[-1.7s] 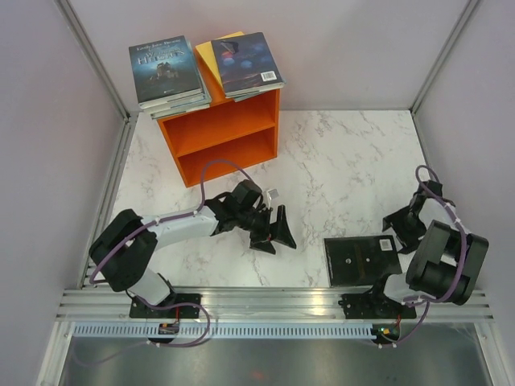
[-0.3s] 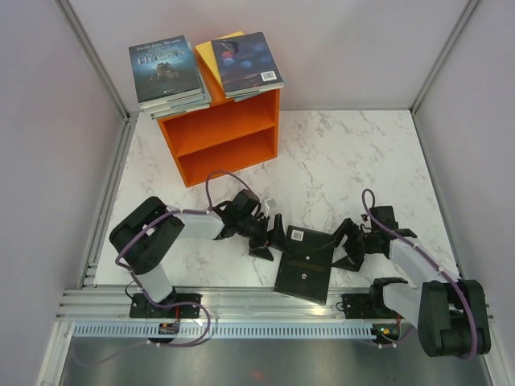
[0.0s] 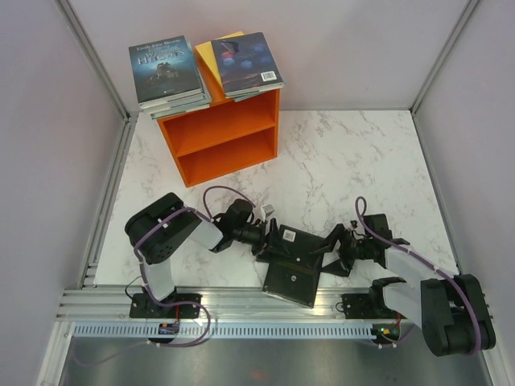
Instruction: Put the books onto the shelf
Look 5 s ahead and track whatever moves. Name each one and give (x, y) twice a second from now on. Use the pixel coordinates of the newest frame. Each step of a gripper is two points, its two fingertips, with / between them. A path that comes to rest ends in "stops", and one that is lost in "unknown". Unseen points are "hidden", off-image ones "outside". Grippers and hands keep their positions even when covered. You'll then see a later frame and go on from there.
dark green book: (295, 265) (284, 237) (276, 200) (272, 184) (279, 160) (276, 94) (260, 46) (252, 45) (248, 53) (256, 56) (257, 58)
robot's left gripper: (283, 262)/(292, 255) (273, 237)/(275, 235) (263, 195)/(263, 192) (258, 184)/(258, 181) (251, 191)/(257, 176) (236, 213)/(247, 199) (235, 214)/(246, 200) (229, 216)/(240, 202) stops
robot's right gripper: (310, 253)/(320, 270) (312, 230)/(325, 246) (296, 204)/(303, 221) (291, 195)/(291, 197) (297, 170)/(297, 173) (307, 110)/(307, 112) (279, 48)/(279, 51) (262, 58)/(262, 62) (274, 36)/(275, 60) (277, 49)/(280, 72) (282, 62)/(285, 78)

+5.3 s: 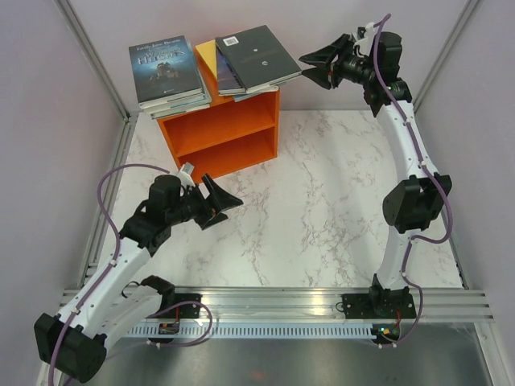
dark green book: (257, 58) (256, 58) (255, 59) (255, 59) (256, 59) (255, 59) (254, 59) (250, 60) stops
robot's left gripper: (227, 215)/(241, 201) (228, 215)/(242, 201) (228, 214)/(242, 200) (229, 213)/(243, 199) (229, 210)/(243, 197) (228, 211)/(241, 198) (227, 210)/(240, 197) (223, 209)/(236, 196) (221, 211)/(233, 198) (216, 210)/(230, 198) (200, 190)/(220, 179)
robot's right gripper: (300, 60)/(302, 72) (296, 62)/(296, 66) (280, 59)/(281, 62) (317, 24)/(316, 28) (304, 54)/(304, 54) (298, 49)/(298, 49) (285, 44)/(285, 44) (276, 36)/(276, 36) (271, 37)/(271, 37) (364, 55)/(363, 55) (330, 68)/(329, 76)

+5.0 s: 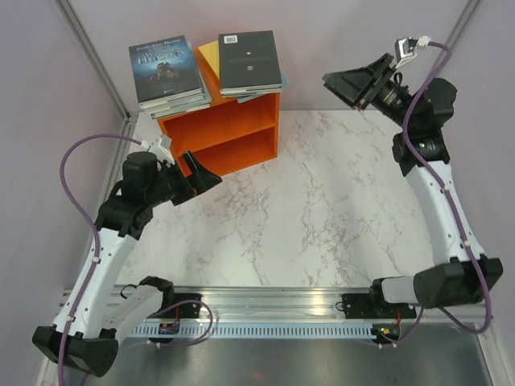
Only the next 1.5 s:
robot's left gripper: (199, 189)/(220, 178) (170, 203)/(197, 199) (163, 193)/(188, 189) (165, 186)/(190, 184)
robot's right gripper: (326, 75)/(327, 82) (325, 175)/(341, 182) (339, 180)/(361, 190) (348, 191)/(374, 199)

